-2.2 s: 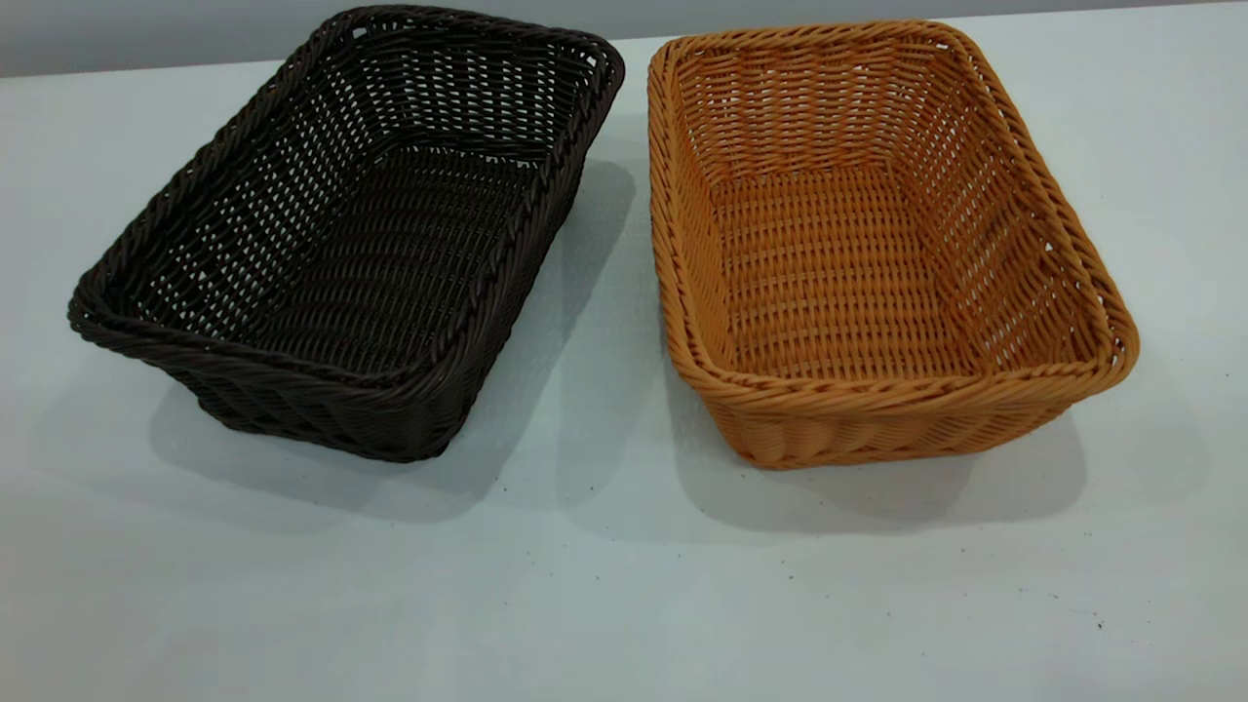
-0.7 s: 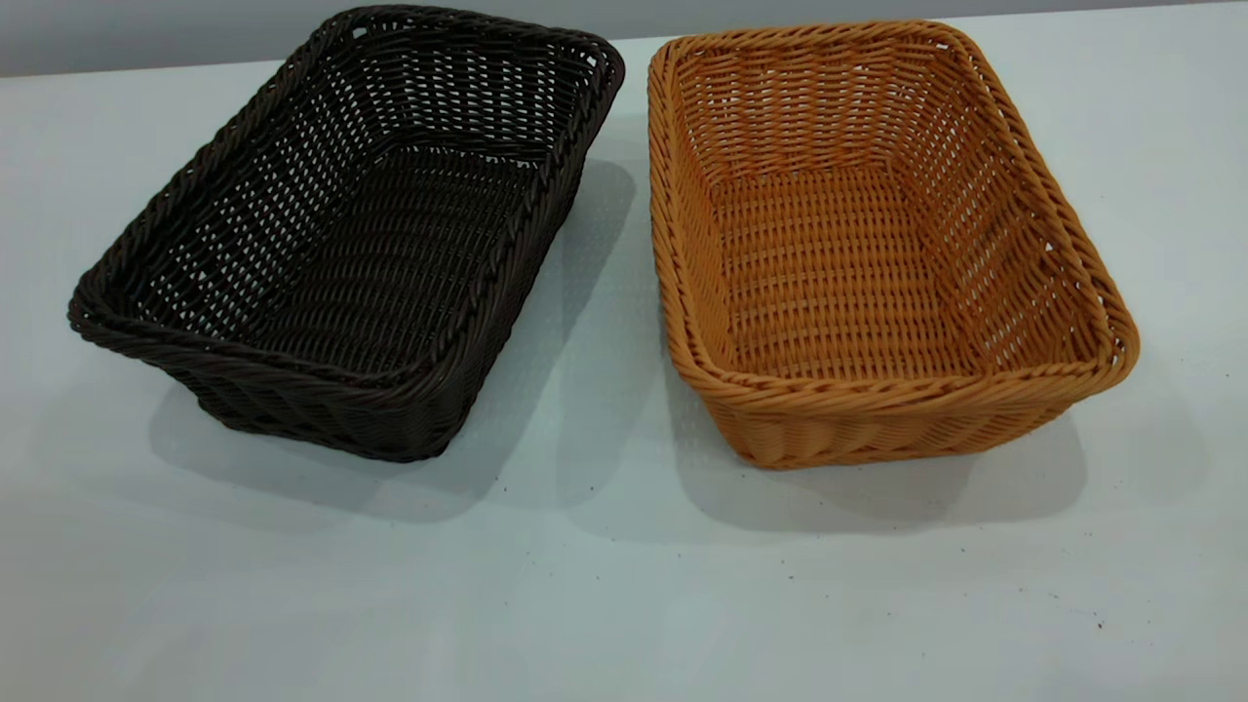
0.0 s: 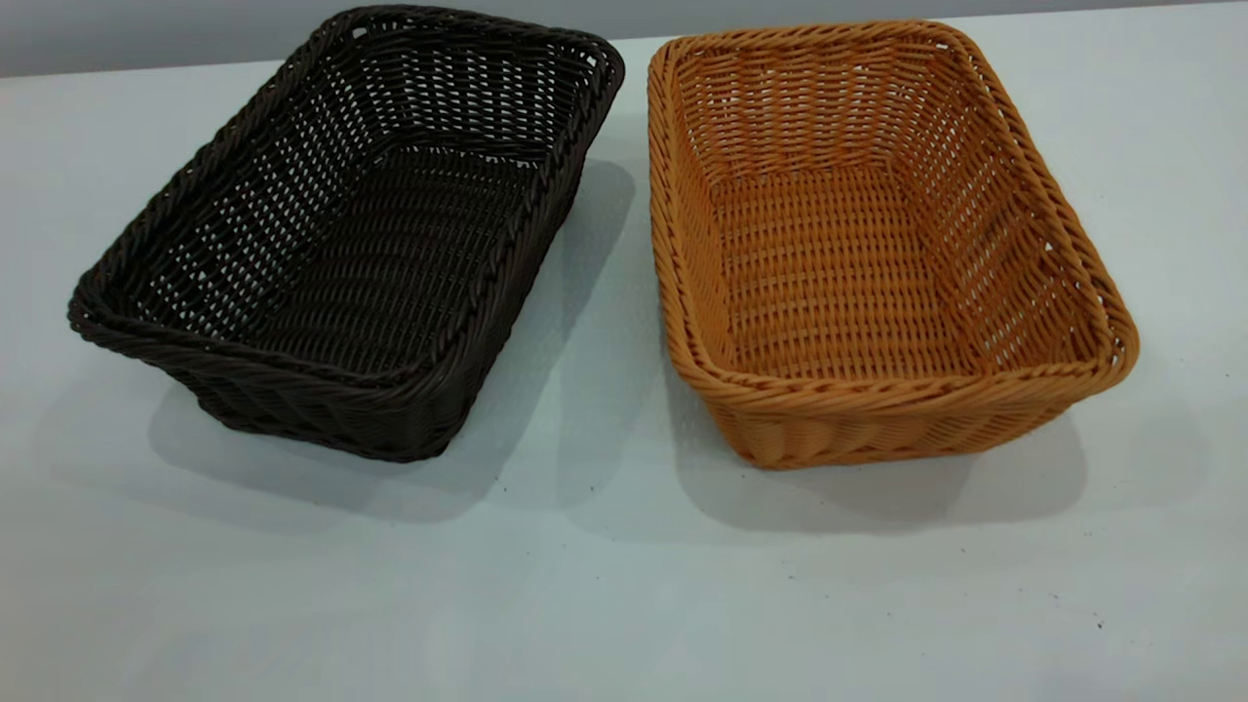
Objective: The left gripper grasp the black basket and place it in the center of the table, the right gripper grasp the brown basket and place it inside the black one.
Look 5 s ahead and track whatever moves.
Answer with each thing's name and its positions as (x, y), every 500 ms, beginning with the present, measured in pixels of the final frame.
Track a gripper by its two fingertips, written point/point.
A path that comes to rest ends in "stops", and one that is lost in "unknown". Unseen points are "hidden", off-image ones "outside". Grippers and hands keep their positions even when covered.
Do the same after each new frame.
right gripper: outside outside outside outside (1063, 0)/(1043, 115) (895, 150)/(911, 263) (833, 209)/(864, 336) (811, 234)/(850, 377) (799, 280)/(845, 431) (817, 351)/(866, 493) (844, 352)/(892, 486)

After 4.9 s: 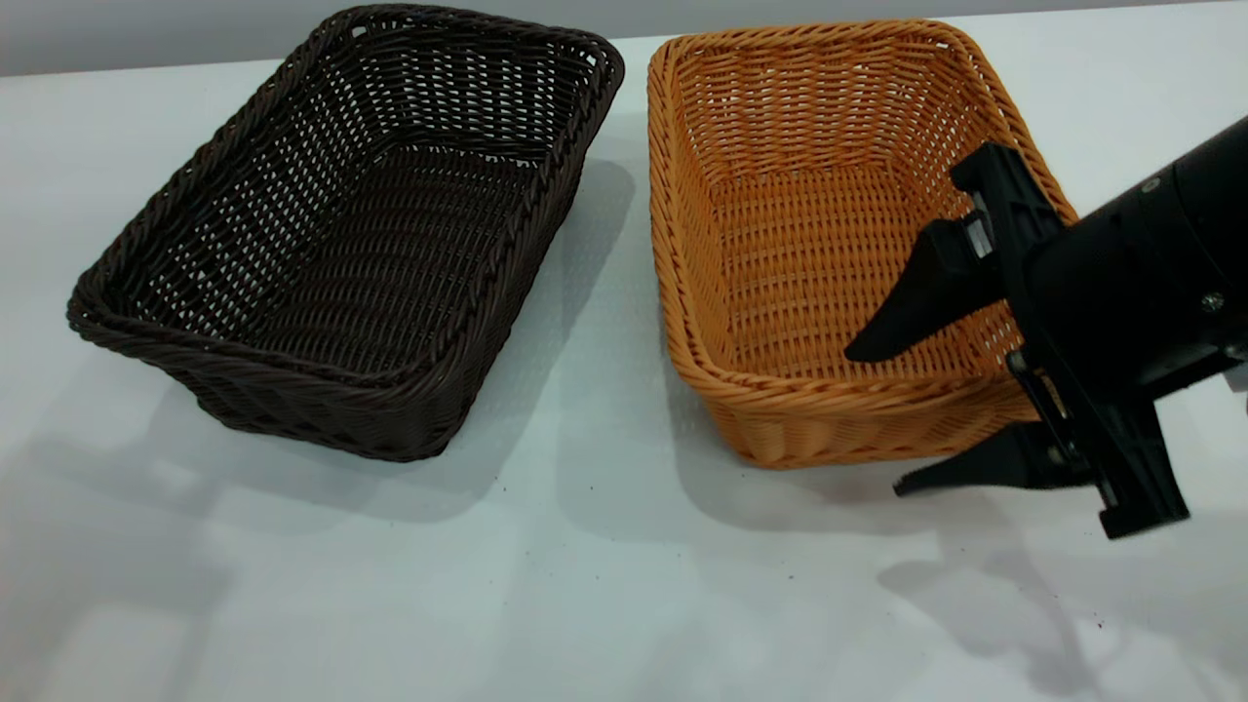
black wicker basket: (351, 238) (351, 238) (346, 237) (334, 236) (330, 236) (330, 236) (330, 236) (330, 236) (330, 236) (340, 233) (409, 263)
brown wicker basket: (877, 246) (874, 243) (859, 242) (827, 242) (883, 175) (989, 72) (1053, 10) hidden hidden hidden hidden
left gripper: outside outside outside outside outside outside (382, 79)/(335, 33) (514, 117)/(422, 85) (531, 197)/(437, 168) (532, 251)/(466, 229) (530, 322)/(497, 302)
right gripper: (846, 353)/(895, 489) (837, 347)/(880, 474) (832, 349)/(862, 456) (834, 365)/(838, 435) outside outside outside outside outside outside outside

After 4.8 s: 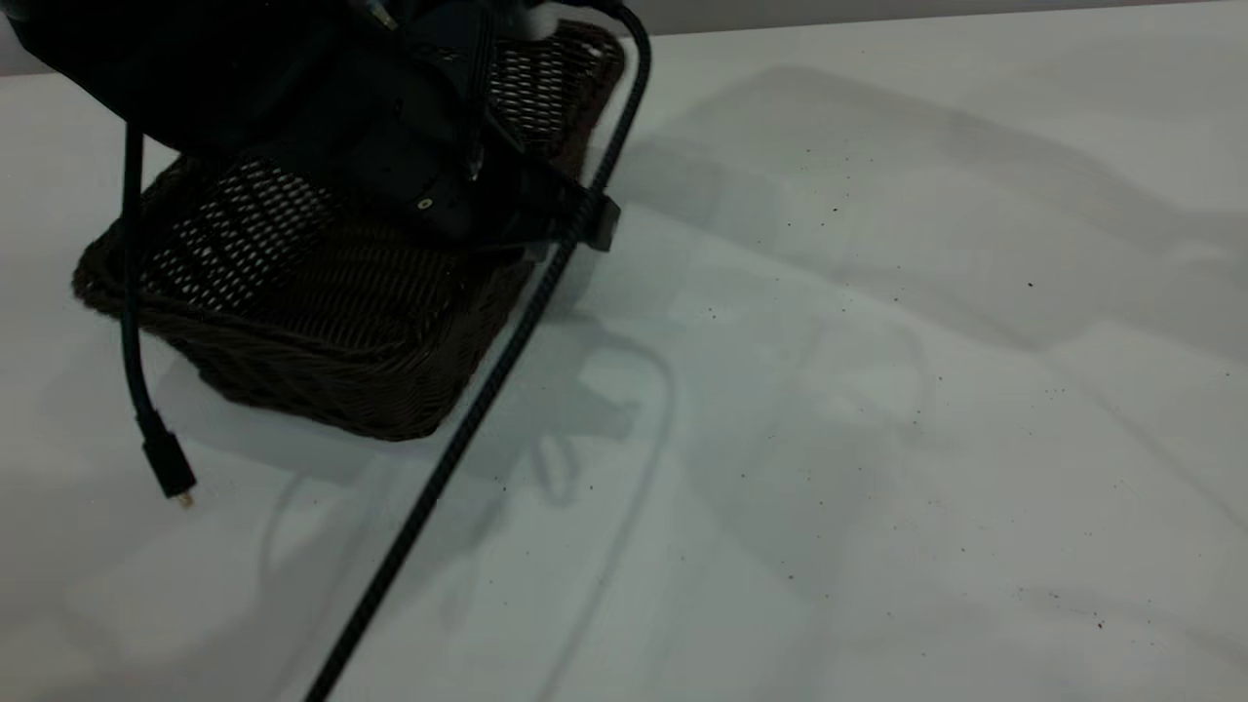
black wicker basket: (353, 230) (469, 300) (533, 343) (519, 347) (505, 351) (493, 356) stops
brown wicker basket: hidden hidden hidden hidden hidden hidden hidden hidden hidden (468, 45) (461, 110)
left gripper: (523, 261)/(491, 246) (537, 388)/(504, 363) (529, 472)/(497, 440) (487, 491)/(461, 457) (445, 511)/(425, 474) (454, 456)/(443, 332) outside outside outside outside outside
right gripper: outside outside outside outside outside outside outside outside outside (821, 24)/(862, 12) (813, 88)/(854, 75)

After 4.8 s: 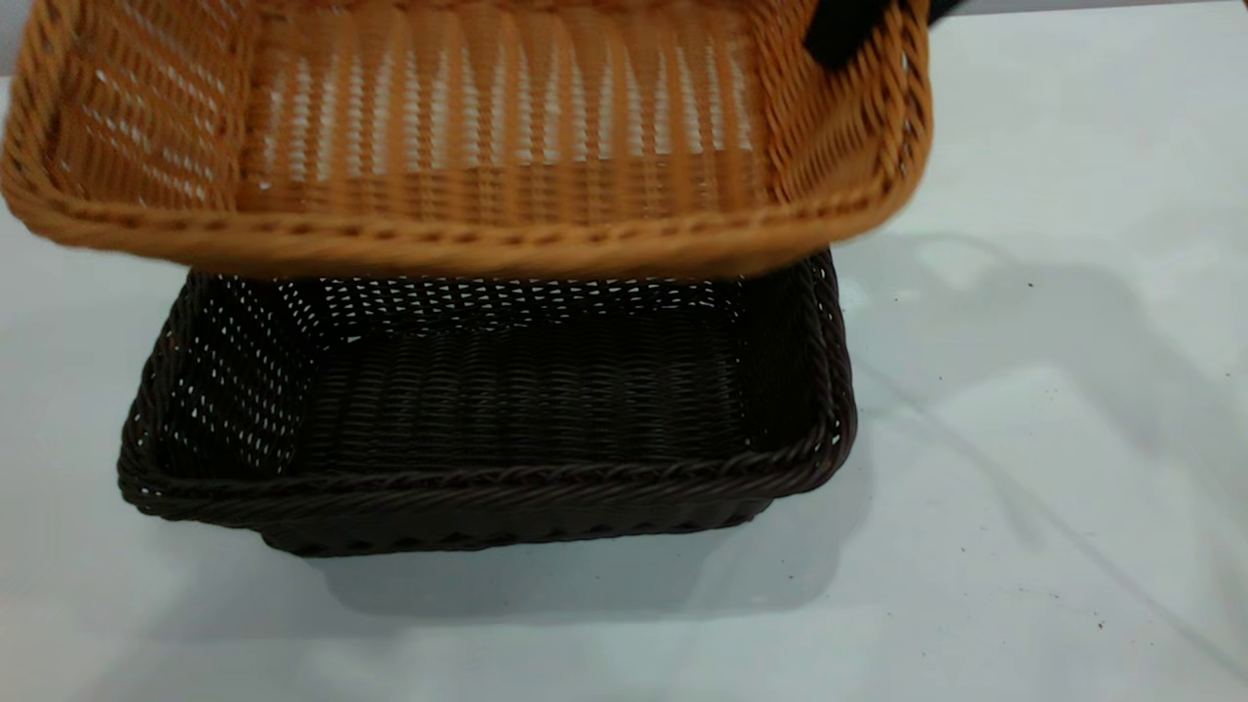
brown wicker basket: (470, 78) (450, 145) (431, 200) (428, 230) (470, 251) (495, 250) (486, 248) (487, 263) (487, 277) stops
right gripper: (825, 66)/(864, 53) (799, 112)/(843, 100) (776, 166)/(823, 155) (764, 225)/(814, 210) (787, 249)/(837, 234) (803, 250)/(852, 236) (796, 248)/(844, 234) outside outside outside outside

